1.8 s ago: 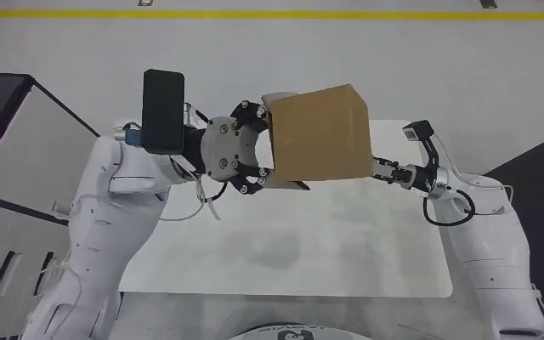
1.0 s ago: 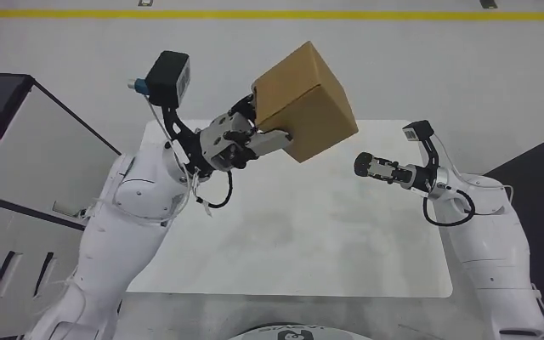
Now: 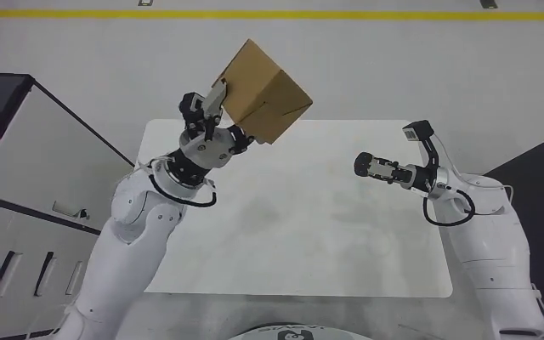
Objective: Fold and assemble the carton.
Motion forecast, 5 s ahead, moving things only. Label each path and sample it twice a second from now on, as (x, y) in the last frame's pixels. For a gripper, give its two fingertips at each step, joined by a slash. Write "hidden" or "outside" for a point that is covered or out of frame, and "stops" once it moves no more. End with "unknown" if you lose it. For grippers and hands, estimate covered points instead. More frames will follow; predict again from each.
brown cardboard carton: (262, 93) (262, 92) (252, 93) (233, 114) (221, 133) (212, 145) (201, 148) (247, 115) (281, 138) (303, 167) (292, 148)
robot's left gripper: (273, 114)/(228, 83) (274, 119)/(224, 79) (271, 118)/(214, 72) (275, 136)/(217, 92) (246, 171)/(190, 118) (229, 185)/(170, 124) (234, 185)/(176, 125) (268, 140)/(214, 99) (288, 145)/(252, 134) (300, 152)/(284, 178) (284, 121)/(283, 181)

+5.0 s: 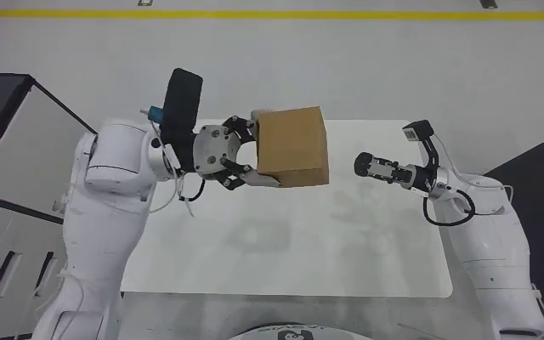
brown cardboard carton: (292, 148) (292, 128) (290, 113) (286, 110) (282, 108) (277, 110) (269, 130) (269, 140) (272, 137) (275, 133) (269, 88)
robot's left gripper: (284, 121)/(283, 181) (281, 97)/(287, 170) (274, 79)/(287, 148) (266, 73)/(279, 144) (269, 96)/(274, 125) (270, 110)/(274, 126) (258, 153)/(261, 118) (261, 186)/(267, 129) (259, 205)/(265, 136) (260, 157)/(274, 128) (250, 88)/(272, 115)

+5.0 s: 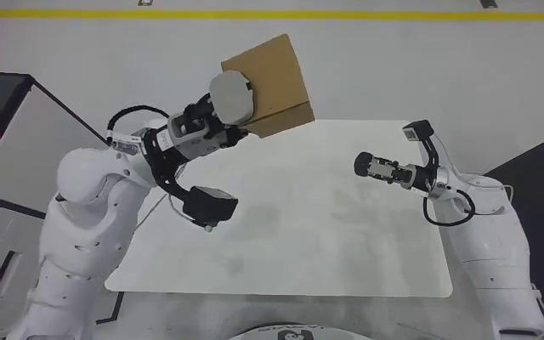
brown cardboard carton: (269, 88) (265, 87) (261, 84) (256, 82) (261, 90) (266, 99) (273, 113) (280, 132) (288, 150) (287, 158) (284, 163)
robot's left gripper: (250, 88)/(272, 115) (243, 69)/(270, 119) (236, 76)/(267, 125) (236, 72)/(262, 109) (260, 97)/(266, 121) (261, 98)/(257, 124) (252, 85)/(267, 133) (261, 96)/(277, 153) (273, 121)/(283, 177) (277, 133)/(284, 187) (273, 139)/(279, 188)

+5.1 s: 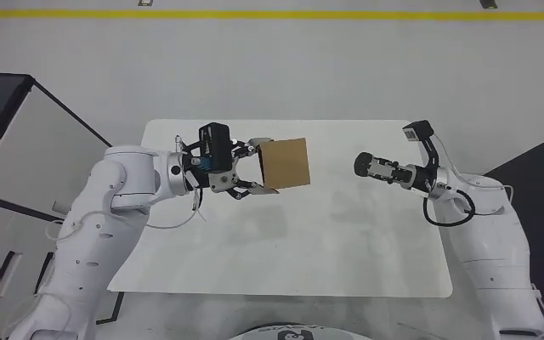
brown cardboard carton: (284, 164) (281, 172) (278, 180) (276, 189) (278, 204) (279, 207) (283, 203) (288, 199) (291, 195) (290, 197) (287, 198)
robot's left gripper: (273, 142)/(278, 190) (279, 151)/(283, 198) (273, 156)/(278, 200) (266, 168)/(271, 207) (269, 186)/(272, 222) (272, 188)/(272, 223) (281, 192)/(283, 223) (283, 185)/(287, 215) (284, 182)/(289, 211) (282, 184)/(288, 211) (280, 185)/(285, 212)

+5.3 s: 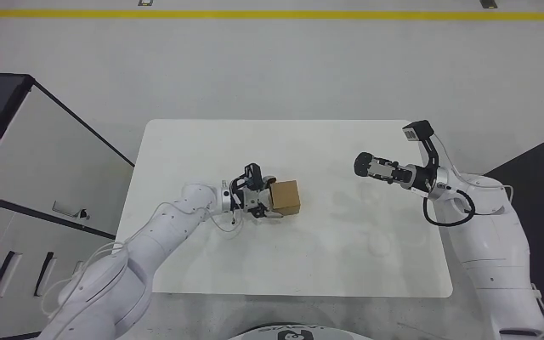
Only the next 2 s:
robot's left gripper: (274, 179)/(282, 218) (269, 174)/(276, 216) (258, 169)/(262, 218) (240, 172)/(246, 230) (236, 174)/(242, 233)

